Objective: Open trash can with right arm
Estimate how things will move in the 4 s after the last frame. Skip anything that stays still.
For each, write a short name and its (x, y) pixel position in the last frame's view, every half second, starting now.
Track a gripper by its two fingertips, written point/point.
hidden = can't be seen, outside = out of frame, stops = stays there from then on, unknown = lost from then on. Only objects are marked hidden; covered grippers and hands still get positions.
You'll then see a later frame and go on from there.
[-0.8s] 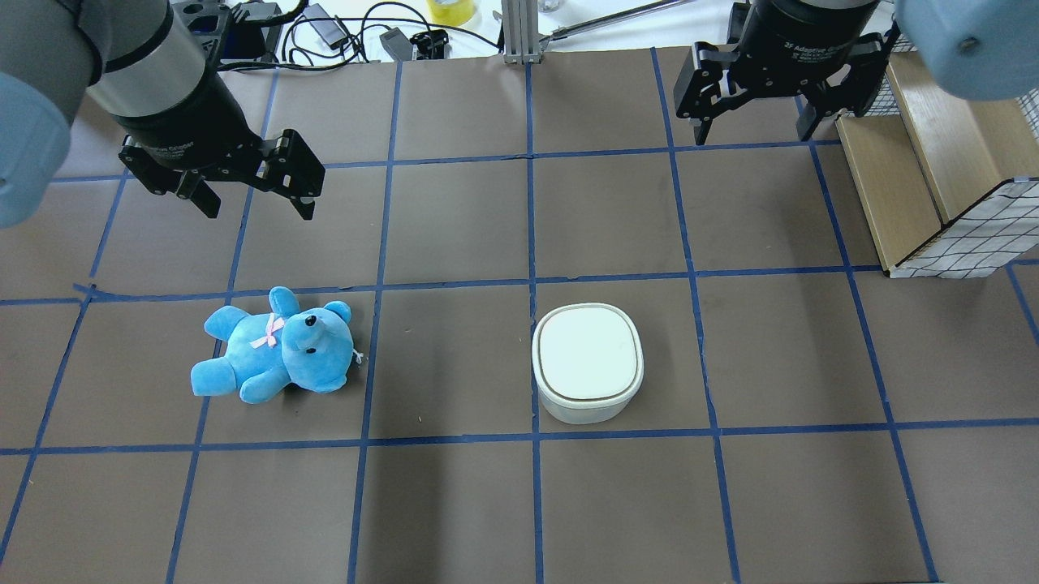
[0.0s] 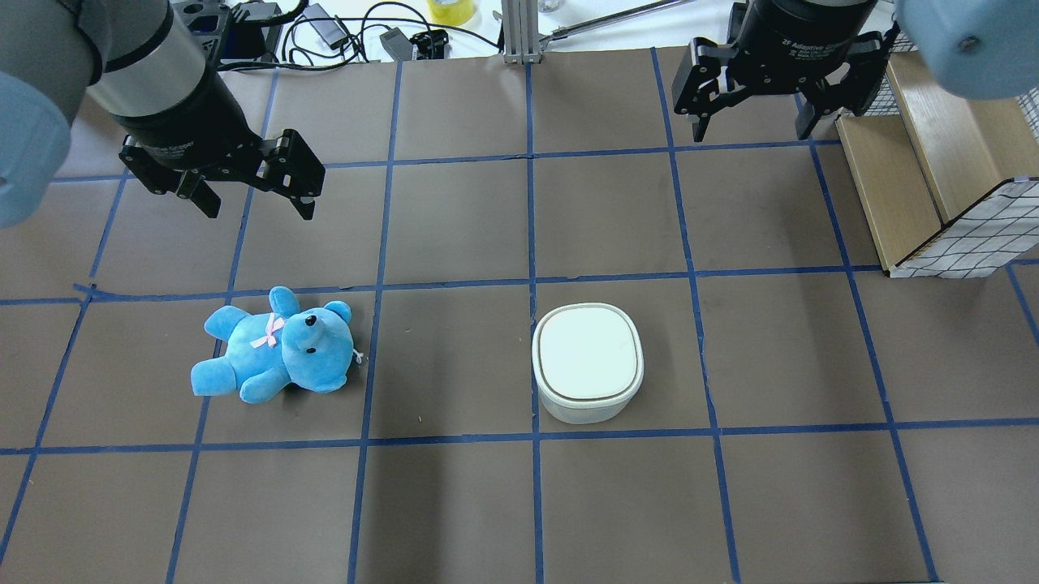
right gripper: (698, 140)/(802, 136) (702, 148)/(786, 146) (711, 182)/(745, 182) (653, 272)/(669, 272) (617, 336)/(623, 336) (610, 354)/(617, 354) (608, 351)/(618, 351) (590, 302)/(652, 303) (614, 199)/(715, 207)

